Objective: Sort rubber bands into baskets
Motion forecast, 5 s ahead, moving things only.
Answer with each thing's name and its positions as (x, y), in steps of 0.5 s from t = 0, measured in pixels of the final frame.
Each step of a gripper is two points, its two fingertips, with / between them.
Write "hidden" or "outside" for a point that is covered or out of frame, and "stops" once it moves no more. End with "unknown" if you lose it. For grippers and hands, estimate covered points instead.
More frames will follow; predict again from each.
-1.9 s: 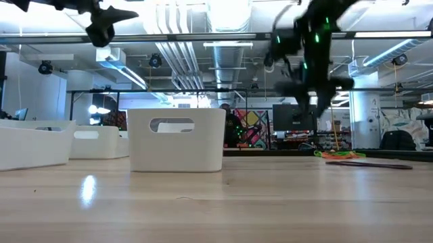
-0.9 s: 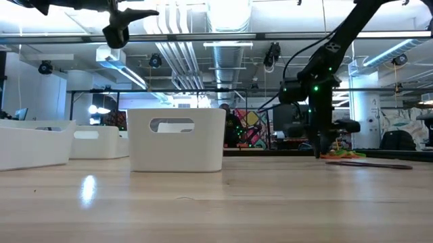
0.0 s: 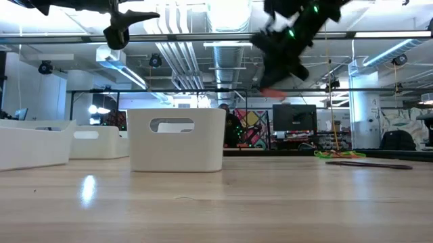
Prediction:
orange rubber band: (274, 94) (219, 73) (186, 85) hidden hidden hidden hidden hidden hidden hidden hidden
orange rubber band: (334, 155) (334, 155) (334, 155) (334, 155) (334, 155) (334, 155) (333, 155) (331, 154) (322, 142) (308, 114) (312, 107)
green rubber band: (325, 155) (325, 155) (325, 155) (325, 155) (325, 155) (325, 155) (323, 155) (321, 155) (312, 145) (298, 125) (292, 117)
robot's left gripper: (161, 15)/outside (162, 16)/outside outside outside outside outside outside (192, 4)/outside outside outside outside
robot's right gripper: (258, 90)/(258, 90) (204, 57)/(204, 57) (171, 101)/(171, 101) (182, 113)/(189, 119) (282, 96)/(290, 95) (330, 131)/(336, 128) (329, 152)/(334, 149) (329, 158)/(332, 157) (331, 146)/(331, 146) (310, 109)/(310, 109) (321, 114)/(321, 114)

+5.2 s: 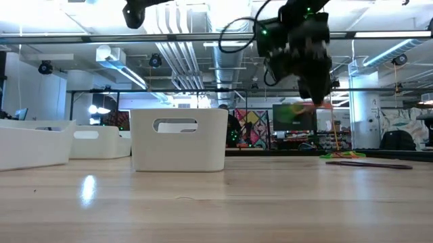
orange rubber band: (313, 107) (322, 122) (318, 91) (323, 85) (333, 106) (347, 130) (354, 143) (357, 148) (356, 147) (354, 143) (351, 138)
green rubber band: (286, 113) (310, 140) (306, 111) (309, 103) (313, 121) (328, 145) (333, 154) (334, 158) (332, 149) (326, 138) (318, 128)
robot's left gripper: outside outside (202, 42)/(204, 30) (268, 59)/(274, 51) (314, 109)/(325, 103) (323, 153)/(337, 152) (321, 161)/(333, 160) (329, 157)/(341, 156) (331, 150)/(332, 150) (335, 97)/(335, 97) (331, 46)/(331, 46)
robot's right gripper: (316, 105)/(316, 105) (324, 117)/(324, 117) (316, 90)/(316, 90) (326, 83)/(326, 83) (337, 108)/(337, 108) (345, 128)/(345, 128) (359, 143)/(359, 143) (365, 148)/(365, 149) (364, 148)/(364, 148) (377, 162)/(377, 162) (363, 152)/(363, 152)

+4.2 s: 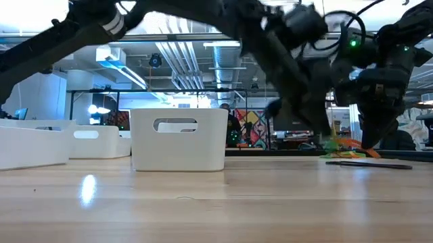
orange rubber band: (356, 146) (353, 141) (350, 136) (347, 129) (341, 116) (327, 103) (285, 96) (232, 104) (196, 121) hidden hidden
green rubber band: (331, 143) (323, 134) (314, 125) (308, 122) (306, 147) (305, 161) stops
robot's left gripper: (329, 126)/(329, 126) (336, 92)/(336, 92) (319, 63)/(319, 63) (312, 113)/(312, 113) (307, 151)/(311, 150) (277, 95)/(290, 91) (206, 67)/(214, 59) (152, 69)/(157, 58) (139, 69)/(142, 57) (137, 64)/(140, 52) (132, 50)/(134, 36)
robot's right gripper: (367, 151)/(367, 151) (377, 163)/(377, 163) (357, 147)/(357, 147) (358, 126)/(358, 126) (343, 111)/(343, 111) (346, 109)/(346, 109) (284, 85)/(284, 85) (226, 90)/(226, 90) (192, 110)/(192, 110) (190, 138)/(191, 138) (192, 88)/(200, 92)

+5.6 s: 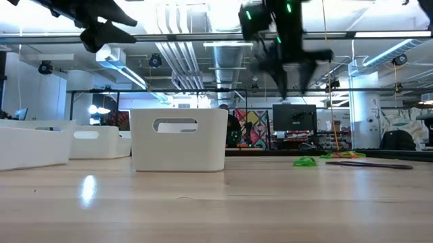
green rubber band: (344, 155) (344, 155) (344, 155) (344, 155) (342, 155) (340, 155) (314, 155) (288, 154) (270, 155) (275, 161) (275, 161)
orange rubber band: (346, 155) (346, 155) (346, 155) (346, 155) (344, 155) (343, 155) (321, 155) (299, 156) (281, 156) (279, 156) (278, 155)
orange rubber band: (348, 157) (348, 157) (348, 157) (348, 157) (346, 157) (344, 157) (319, 157) (293, 157) (272, 158) stops
robot's left gripper: (137, 40)/(138, 26) (147, 41)/(150, 27) (162, 46)/(169, 36) (165, 55)/(173, 44) (165, 58)/(173, 47) (164, 53)/(171, 41) (155, 34)/(159, 21) (153, 35)/(156, 22) (153, 35)/(156, 21) (154, 33)/(157, 20) (155, 33)/(159, 19)
robot's right gripper: (288, 100)/(304, 96) (325, 142)/(343, 139) (343, 153)/(360, 153) (344, 152)/(363, 155) (350, 159)/(362, 161) (350, 160)/(351, 160) (308, 154)/(308, 154) (282, 146)/(284, 146) (263, 130)/(278, 133) (261, 136)/(274, 139) (266, 157)/(270, 158)

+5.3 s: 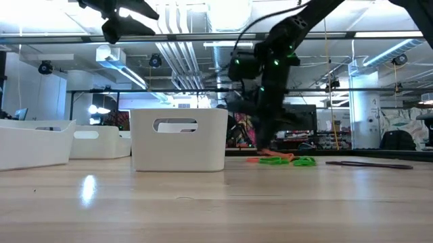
orange rubber band: (275, 154) (240, 154) (237, 159) stops
robot's left gripper: (155, 33)/(159, 19) (155, 39)/(159, 27) (165, 69)/(170, 58) (202, 88)/(202, 81) (218, 123)/(218, 120) (216, 148)/(213, 147) (219, 152)/(214, 154) (219, 155)/(216, 157) (218, 154)/(215, 154) (227, 142)/(226, 142) (240, 140)/(240, 142)
robot's right gripper: (260, 150)/(260, 150) (222, 152)/(223, 152) (232, 123)/(243, 125) (259, 73)/(273, 77) (280, 60)/(295, 66) (288, 71)/(302, 75) stops

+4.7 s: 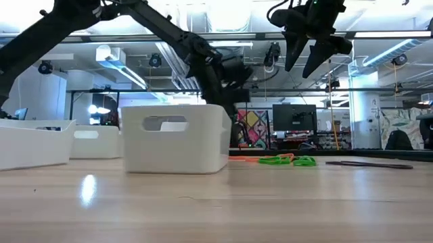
robot's left gripper: (238, 143)/(238, 144) (242, 128)/(243, 128) (237, 149)/(239, 150) (252, 143)/(255, 143) (236, 149)/(239, 151) (231, 158)/(233, 160) (228, 153)/(228, 153) (209, 92)/(209, 92) (205, 134)/(205, 133) (216, 135)/(217, 135) (220, 148)/(220, 146)
robot's right gripper: (288, 72)/(303, 77) (288, 72)/(303, 77) (289, 43)/(302, 50) (297, 15)/(310, 24) (294, 15)/(309, 25) (290, 15)/(305, 25) (284, 16)/(300, 27) (281, 22)/(295, 32) (276, 25)/(293, 36) (277, 21)/(294, 33) (277, 27)/(293, 37)

